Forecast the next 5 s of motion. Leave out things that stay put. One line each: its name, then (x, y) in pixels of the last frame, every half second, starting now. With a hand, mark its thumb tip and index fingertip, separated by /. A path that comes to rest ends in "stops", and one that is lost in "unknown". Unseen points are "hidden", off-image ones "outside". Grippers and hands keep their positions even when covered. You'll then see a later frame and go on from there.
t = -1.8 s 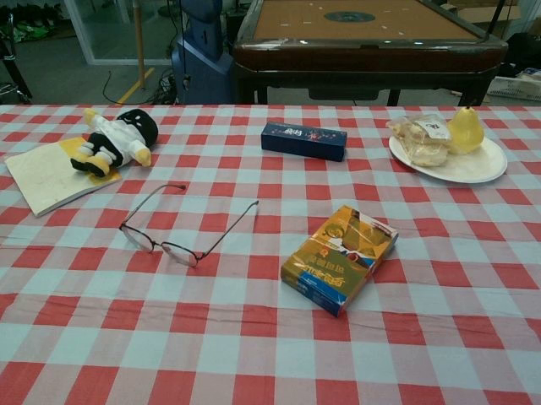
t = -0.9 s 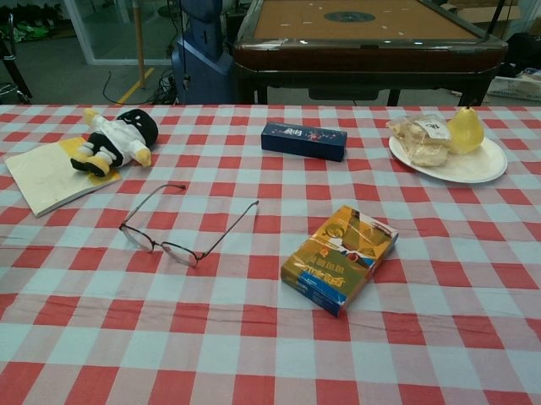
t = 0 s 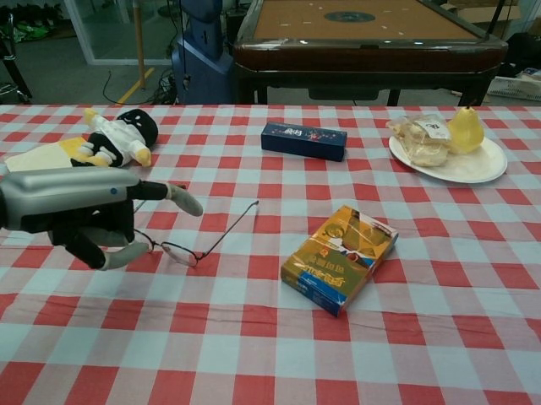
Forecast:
thin-framed eyeglasses: (183, 230) (183, 230) (138, 237) (136, 239) (136, 239) (135, 239) (134, 239) (132, 238) (129, 237) (126, 238) (123, 243)
left robot hand: (147, 246)/(200, 213) (153, 277)/(201, 246) (107, 297)/(157, 266) (100, 266)/(155, 219) (108, 240)/(179, 166) (156, 261)/(232, 202) (180, 276)/(251, 226) (146, 275)/(214, 228) (121, 275)/(183, 230) (109, 277)/(164, 235) (98, 285)/(148, 246)

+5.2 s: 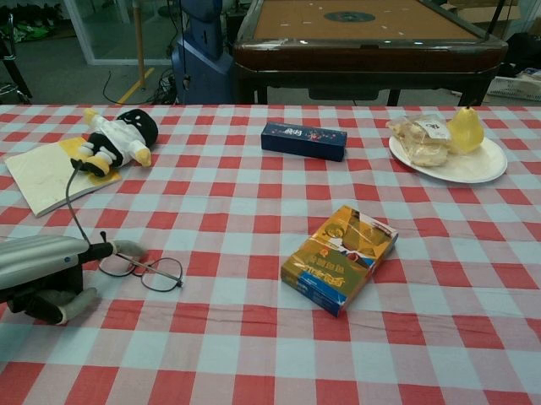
thin-framed eyeglasses: (122, 246) (123, 245) (123, 245) (125, 246) (134, 252) (135, 265) (132, 271) stops
left robot hand: (95, 291)/(143, 252) (41, 235)/(97, 187) (0, 207)/(46, 155) (39, 228)/(85, 184) (83, 258)/(129, 211) (97, 287)/(142, 241) (90, 286)/(135, 238) (70, 290)/(118, 241) (60, 306)/(110, 255) (65, 313)/(116, 262) (32, 244)/(79, 193)

